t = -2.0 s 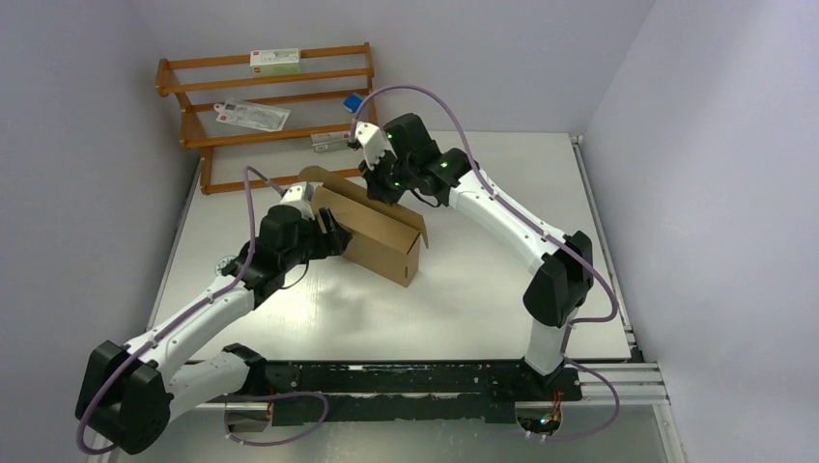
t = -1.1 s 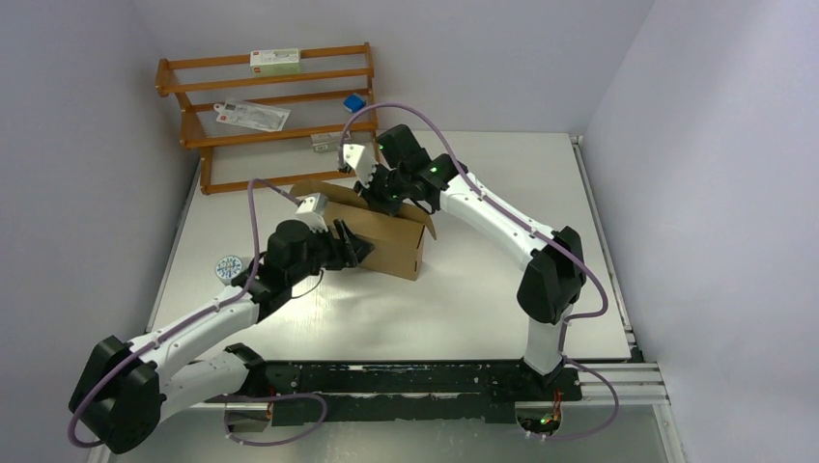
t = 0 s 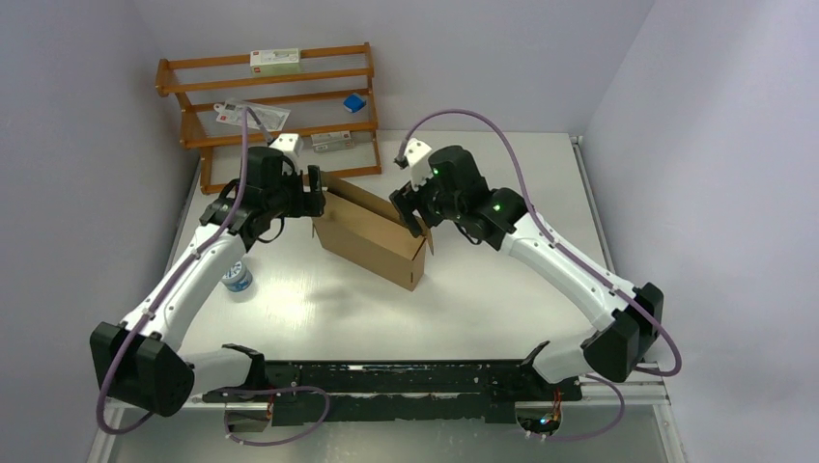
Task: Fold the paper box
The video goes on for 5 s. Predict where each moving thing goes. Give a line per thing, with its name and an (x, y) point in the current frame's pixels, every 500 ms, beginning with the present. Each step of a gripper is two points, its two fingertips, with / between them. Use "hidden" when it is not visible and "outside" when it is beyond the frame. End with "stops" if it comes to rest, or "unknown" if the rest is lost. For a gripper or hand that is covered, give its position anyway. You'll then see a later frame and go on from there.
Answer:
robot's left gripper: (291, 199)/(324, 200) (309, 199)/(328, 199) (313, 206)/(324, 205) (315, 218)/(325, 217) (288, 195)/(319, 196) (287, 178)/(321, 184) (286, 171)/(318, 182) (290, 183)/(318, 194) (304, 187)/(316, 193) (313, 202)/(315, 203) (314, 208)/(315, 208)
robot's right gripper: (401, 218)/(426, 196) (412, 227)/(438, 208) (423, 224)/(431, 220) (426, 209)/(430, 207) (426, 208)/(444, 198) (437, 214)/(450, 207) (442, 211)/(442, 211) stops

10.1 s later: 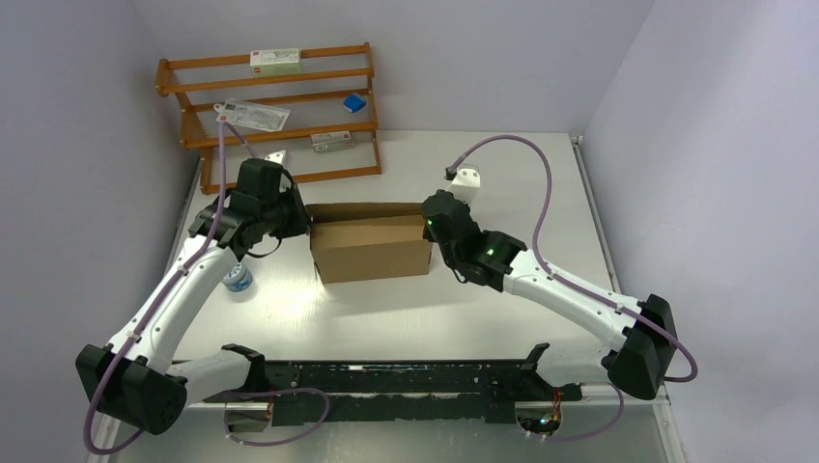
robot's left gripper: (305, 225)/(311, 223) (298, 220)/(308, 218) (300, 210)/(309, 209) (309, 213)/(310, 213) (310, 212)/(311, 212) (309, 210)/(310, 210) (309, 217)/(310, 217) (308, 224)/(309, 223) (309, 226)/(310, 226) (301, 235)/(315, 232) (286, 226)/(310, 220)

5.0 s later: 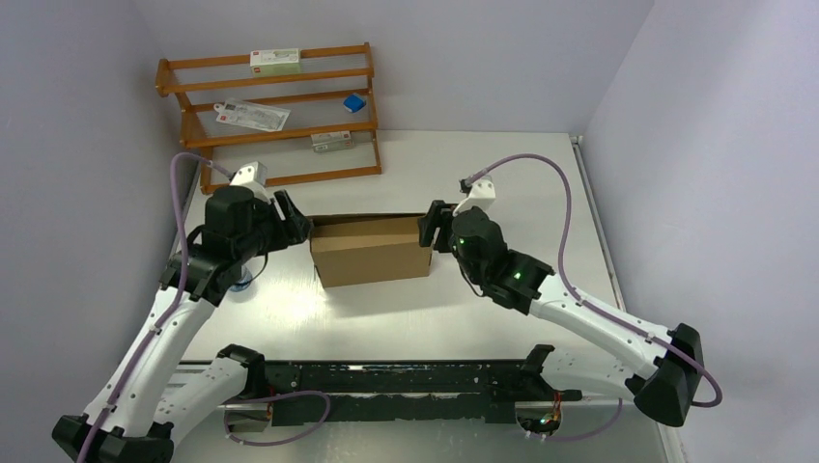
brown cardboard box: (371, 249) (371, 249) (371, 258) (372, 265) (372, 265) (372, 265) (372, 267) (364, 262) (363, 256) stops
robot's left gripper: (287, 227)/(311, 222) (292, 210)/(309, 205) (312, 226)/(318, 224) (305, 229)/(317, 225) (305, 213)/(322, 210) (332, 215)/(347, 215) (343, 235)/(356, 236) (335, 227)/(351, 228) (304, 221)/(327, 216) (310, 252)/(326, 248) (319, 263)/(335, 260)
robot's right gripper: (420, 219)/(446, 219) (423, 202)/(445, 203) (423, 211)/(440, 212) (423, 213)/(446, 213) (408, 241)/(434, 218) (382, 285)/(395, 257) (379, 271)/(391, 249) (381, 261)/(396, 241) (388, 245)/(408, 227) (386, 265)/(405, 249) (374, 264)/(394, 251)

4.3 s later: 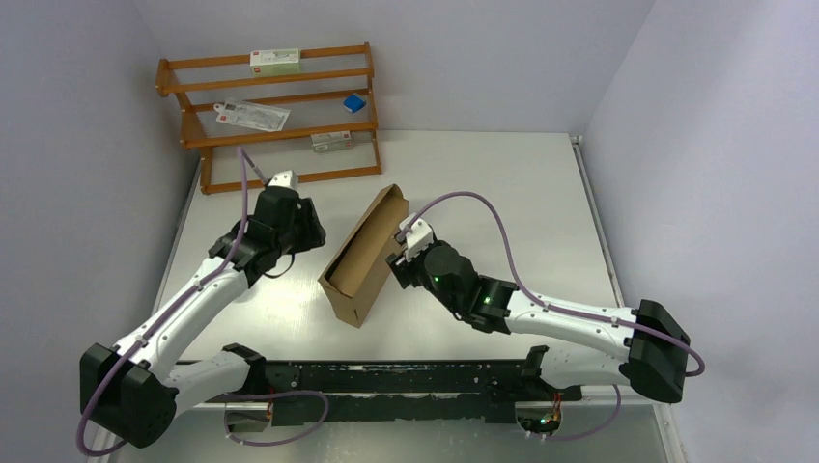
brown cardboard box: (363, 256) (362, 254) (360, 252) (358, 251) (359, 253) (360, 254) (354, 250) (334, 238) stops
robot's left gripper: (304, 236)/(324, 232) (321, 260)/(337, 257) (317, 263)/(333, 261) (311, 253)/(332, 251) (302, 236)/(327, 230) (317, 212)/(342, 203) (342, 192)/(361, 181) (354, 188)/(370, 180) (308, 170)/(334, 160) (258, 214)/(291, 199) (261, 248)/(288, 229)
robot's right gripper: (391, 257)/(411, 241) (378, 268)/(397, 254) (369, 264)/(388, 252) (374, 259)/(396, 249) (385, 244)/(409, 235) (393, 227)/(410, 222) (382, 223)/(398, 218) (373, 223)/(388, 217) (383, 206)/(406, 199) (364, 166)/(388, 161) (365, 175)/(376, 173)

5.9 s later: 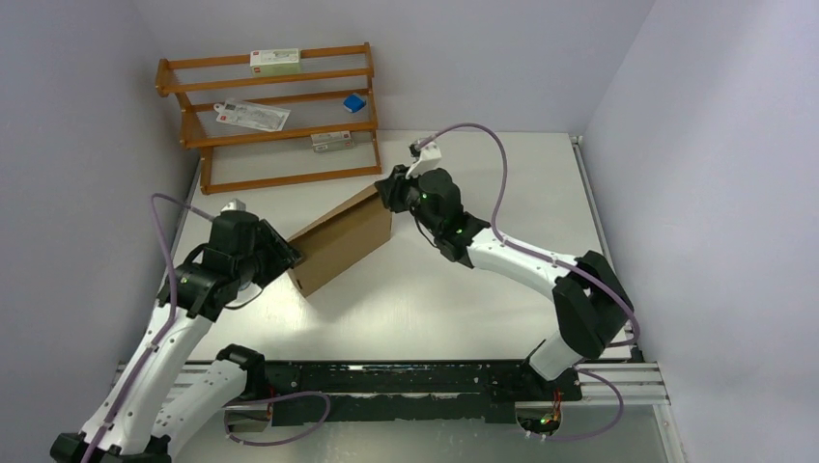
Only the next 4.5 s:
brown cardboard box: (339, 239) (349, 230) (353, 225) (356, 221) (356, 221) (361, 227) (366, 240) (378, 270) (392, 301) (394, 304)
robot's left gripper: (285, 266)/(301, 253) (294, 230)/(313, 222) (281, 191)/(309, 179) (280, 189)/(301, 179) (292, 198)/(305, 191) (303, 198)/(304, 198) (307, 228)/(309, 227) (304, 206)/(314, 200) (312, 225)/(335, 218) (339, 232)/(367, 229)
robot's right gripper: (377, 184)/(385, 183) (398, 186)/(409, 185) (410, 162)/(430, 161) (404, 174)/(419, 173) (402, 176)/(414, 176) (404, 190)/(412, 189) (407, 193)/(416, 192) (402, 178)/(413, 177) (406, 200)/(423, 197) (425, 284)/(441, 277)

